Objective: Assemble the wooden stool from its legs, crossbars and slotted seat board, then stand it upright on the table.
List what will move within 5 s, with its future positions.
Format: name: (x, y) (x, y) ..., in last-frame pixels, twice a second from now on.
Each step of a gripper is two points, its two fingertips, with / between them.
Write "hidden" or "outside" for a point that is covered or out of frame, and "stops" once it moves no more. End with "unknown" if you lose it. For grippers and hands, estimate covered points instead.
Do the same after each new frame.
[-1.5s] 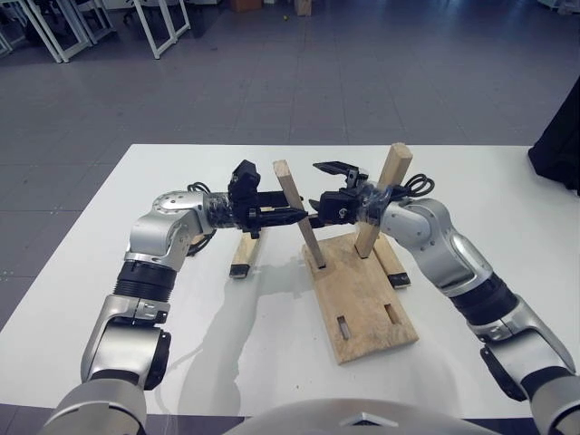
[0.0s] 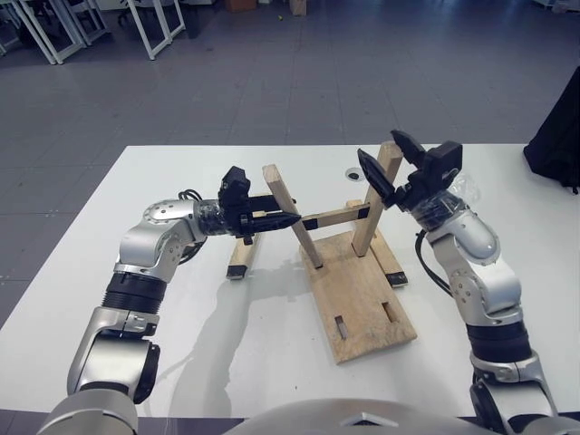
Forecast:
slotted wooden seat board: (357, 294) (356, 294) (355, 295) (354, 295) (340, 291) (326, 286) (312, 282) (315, 278) (318, 275) stops
wooden stool leg: (294, 216) (292, 217) (290, 217) (288, 218) (283, 209) (279, 199) (274, 189) (282, 185) (290, 181) (289, 181) (281, 183)
wooden stool leg: (377, 198) (375, 198) (373, 197) (372, 197) (366, 196) (361, 196) (355, 196) (363, 194) (370, 192) (369, 190) (361, 188)
wooden crossbar with black ends: (335, 217) (334, 217) (332, 217) (331, 217) (325, 213) (319, 208) (314, 203) (321, 199) (329, 195) (327, 194) (320, 195)
wooden stool leg: (379, 242) (378, 241) (378, 241) (377, 240) (377, 240) (377, 240) (377, 239) (376, 236) (374, 232) stops
left gripper: (296, 200)/(301, 217) (294, 212)/(299, 229) (292, 224)/(298, 241) (290, 236)/(296, 253) (293, 236)/(301, 253) (295, 236)/(307, 252) (298, 237)/(312, 252) (252, 223)/(271, 235) (207, 210)/(230, 217) (185, 216)/(209, 221) (179, 236)/(201, 239)
right gripper: (358, 150)/(391, 130) (359, 160)/(391, 146) (361, 170)/(390, 161) (362, 180)/(389, 177) (352, 206)/(375, 197) (342, 231)/(360, 217) (332, 256)/(346, 237) (338, 242)/(355, 222) (344, 228)/(364, 206) (344, 216)/(366, 194) (340, 206)/(364, 184)

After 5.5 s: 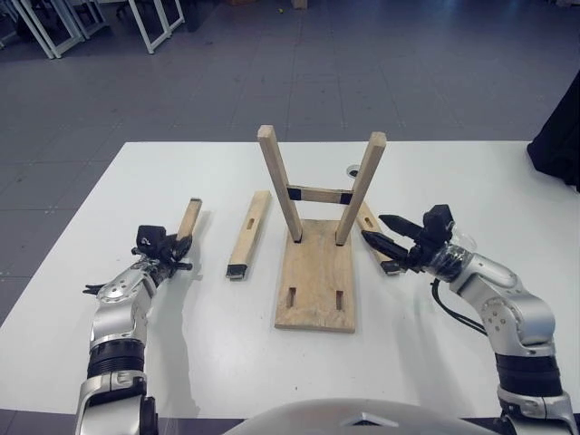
wooden crossbar with black ends: (188, 223) (256, 190) (314, 224) (314, 224) (346, 211) (401, 190) (385, 195) (382, 204) (378, 210) (388, 216) (411, 220)
wooden stool leg: (373, 231) (373, 231) (373, 231) (373, 231) (373, 231) (373, 231) (373, 231) (373, 231) (374, 234) (387, 240) (406, 245)
left gripper: (177, 235)/(191, 237) (238, 204)/(255, 214) (291, 232)/(304, 246) (293, 231)/(307, 246) (284, 226)/(301, 241) (267, 217)/(290, 233) (272, 219)/(293, 237) (275, 225)/(295, 242) stops
right gripper: (362, 232)/(379, 216) (324, 224)/(335, 221) (309, 204)/(324, 204) (317, 200)/(331, 199) (352, 188)/(366, 187) (405, 169)/(419, 169) (389, 175)/(403, 170) (386, 182)/(400, 175) (376, 188)/(388, 180) (384, 194)/(395, 185) (409, 199)/(421, 190)

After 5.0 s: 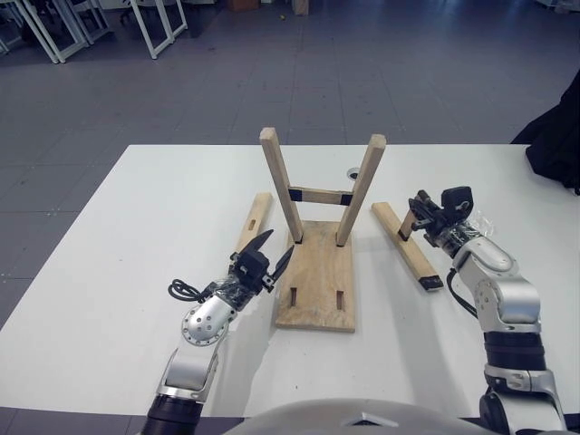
wooden crossbar with black ends: (411, 220) (409, 210) (407, 212) (407, 212) (406, 213) (406, 213) (406, 213) (406, 213) (443, 179) (462, 101) (378, 160)
wooden stool leg: (406, 245) (401, 240) (401, 240) (401, 240) (401, 240) (401, 240) (401, 241) (400, 241) (416, 201) (386, 113) (309, 183)
left gripper: (274, 229)/(295, 246) (270, 237)/(291, 252) (271, 236)/(292, 251) (272, 237)/(293, 252) (274, 240)/(294, 254) (276, 243)/(296, 257) (274, 243)/(295, 257) (272, 243)/(294, 256) (263, 240)/(285, 252) (264, 217)/(288, 231) (278, 214)/(291, 222)
right gripper: (409, 199)/(421, 190) (392, 227)/(411, 223) (403, 182)/(423, 178) (417, 153)/(438, 150) (432, 134)/(453, 133) (447, 115)/(468, 117) (428, 169)/(450, 168) (401, 242)/(424, 236) (408, 219)/(430, 220) (385, 170)/(406, 167) (333, 237)/(346, 217)

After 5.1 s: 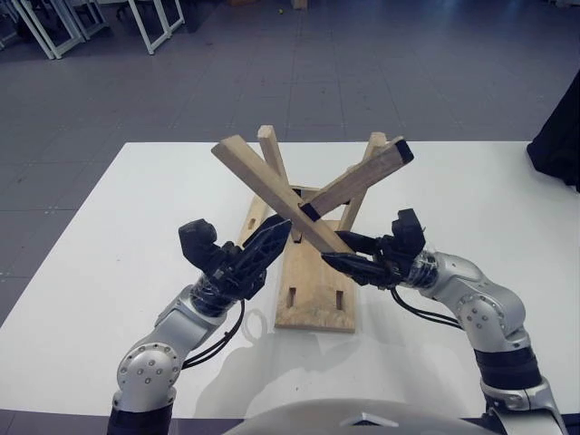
slotted wooden seat board: (316, 274) (316, 274) (316, 274) (316, 274) (316, 271) (315, 266) (316, 265) (317, 265) (313, 264) (304, 257) (309, 255)
wooden stool leg: (281, 183) (281, 183) (281, 183) (281, 183) (279, 182) (275, 180) (279, 179) (277, 179) (264, 180) (251, 177) (259, 173)
wooden stool leg: (361, 188) (361, 188) (361, 188) (361, 188) (357, 185) (352, 180) (355, 181) (355, 180) (342, 175) (327, 166) (333, 168)
wooden crossbar with black ends: (320, 195) (320, 195) (320, 195) (320, 195) (317, 192) (313, 188) (316, 188) (315, 188) (304, 187) (291, 180) (297, 179)
wooden crossbar with black ends: (357, 179) (353, 203) (355, 209) (314, 196) (305, 211) (318, 246) (322, 259) (322, 267) (320, 266) (317, 251) (317, 253)
wooden stool leg: (293, 205) (294, 234) (295, 241) (248, 218) (242, 221) (264, 241) (267, 250) (264, 262) (262, 266) (261, 256) (262, 254)
left gripper: (281, 215)/(292, 221) (275, 226)/(302, 231) (278, 230)/(301, 234) (249, 205)/(261, 218) (251, 208)/(256, 227) (273, 230)/(276, 254) (275, 240)/(279, 271) (233, 211)/(243, 241) (269, 186)/(281, 226) (305, 162)/(321, 206) (194, 150)/(213, 160)
right gripper: (322, 256)/(333, 232) (325, 278)/(334, 257) (329, 287)/(336, 266) (346, 298)/(349, 271) (351, 298)/(353, 269) (348, 290)/(351, 262) (361, 273)/(359, 250) (365, 267)/(363, 246) (356, 273)/(360, 251) (348, 277)/(353, 253) (343, 271)/(354, 248)

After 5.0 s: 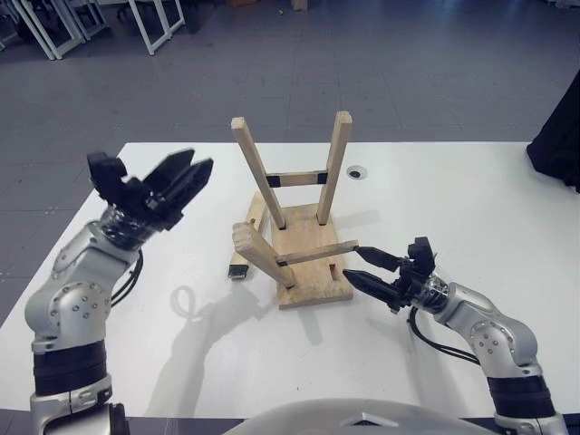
slotted wooden seat board: (309, 255) (309, 255) (309, 255) (309, 255) (310, 256) (310, 255) (307, 246) (303, 236) (301, 230) stops
wooden stool leg: (259, 173) (259, 173) (259, 173) (259, 173) (256, 176) (250, 178) (248, 171) (247, 164) stops
wooden stool leg: (333, 168) (333, 168) (333, 168) (333, 168) (330, 167) (323, 164) (319, 157) (315, 150) (313, 146) stops
wooden crossbar with black ends: (297, 179) (297, 179) (297, 179) (297, 179) (294, 180) (288, 180) (285, 172) (283, 165) (281, 160) stops
wooden crossbar with black ends: (317, 253) (317, 253) (317, 253) (317, 253) (322, 254) (327, 251) (325, 238) (323, 226) (322, 218) stops
wooden stool leg: (262, 254) (262, 254) (262, 254) (262, 254) (268, 259) (276, 261) (276, 248) (276, 235) (276, 227) stops
wooden stool leg: (250, 234) (246, 231) (243, 228) (242, 177) (278, 124) (336, 134) (344, 171) (352, 208) (357, 233) (357, 239) (359, 235)
left gripper: (194, 150)/(213, 160) (208, 185)/(226, 192) (221, 220)/(239, 225) (227, 197)/(247, 202) (247, 163)/(267, 183) (280, 178)/(298, 215) (295, 200)/(313, 235) (310, 223)/(327, 255) (319, 240)/(335, 269) (318, 247)/(333, 277) (319, 245)/(331, 273)
right gripper: (343, 271)/(354, 248) (336, 275)/(353, 254) (330, 279)/(352, 259) (344, 246)/(362, 232) (363, 196)/(377, 194) (368, 179)/(380, 180) (372, 195)/(372, 180) (376, 211)/(364, 181) (376, 220)/(359, 185) (370, 220)/(358, 195) (371, 215)/(361, 195)

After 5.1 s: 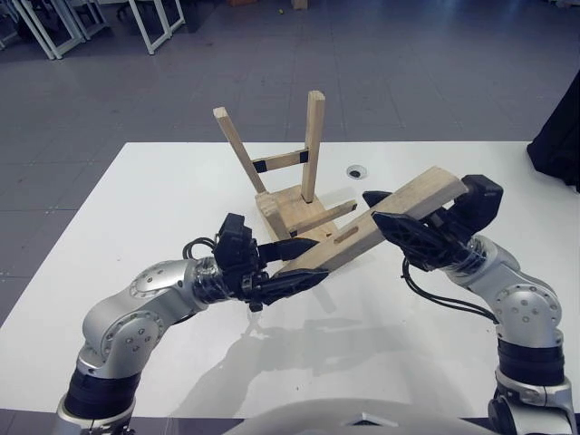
slotted wooden seat board: (301, 230) (301, 230) (301, 230) (305, 239) (308, 251) (306, 253) (304, 253) (303, 252) (306, 251) (310, 250) (315, 249)
wooden stool leg: (246, 160) (246, 160) (246, 160) (253, 164) (266, 168) (267, 169) (264, 169) (258, 169) stops
wooden stool leg: (313, 146) (314, 146) (314, 146) (323, 153) (339, 167) (341, 170) (337, 170) (331, 168) (329, 166) (328, 163) (327, 160)
wooden crossbar with black ends: (281, 160) (281, 160) (281, 160) (288, 166) (302, 176) (303, 178) (300, 178) (295, 177) stops
wooden crossbar with black ends: (322, 218) (318, 217) (318, 217) (320, 230) (313, 247) (310, 252) (308, 252) (307, 249) (313, 246) (325, 243) (337, 240)
wooden stool leg: (276, 227) (273, 224) (273, 224) (272, 233) (260, 244) (253, 247) (251, 247) (250, 245) (260, 245) (275, 246) (291, 247)
wooden stool leg: (360, 233) (408, 184) (375, 216) (378, 230) (379, 241) (371, 240) (363, 237) (359, 237) (363, 233) (374, 226) (384, 218)
left gripper: (320, 243)/(330, 271) (293, 241)/(306, 270) (281, 255)/(295, 281) (278, 257)/(292, 281) (264, 253)/(282, 273) (264, 252)/(285, 268) (267, 252)/(290, 266) (267, 251)/(290, 264) (278, 245)/(300, 260) (297, 237)/(317, 254) (315, 228)/(334, 248)
right gripper: (372, 214)/(362, 194) (399, 173)/(411, 160) (364, 220)/(371, 197) (367, 243)/(368, 216) (368, 253)/(365, 227) (359, 251)/(356, 226) (351, 249)/(349, 223) (347, 250)/(346, 224) (349, 264)/(350, 235) (354, 287)/(359, 253) (360, 309)/(368, 271)

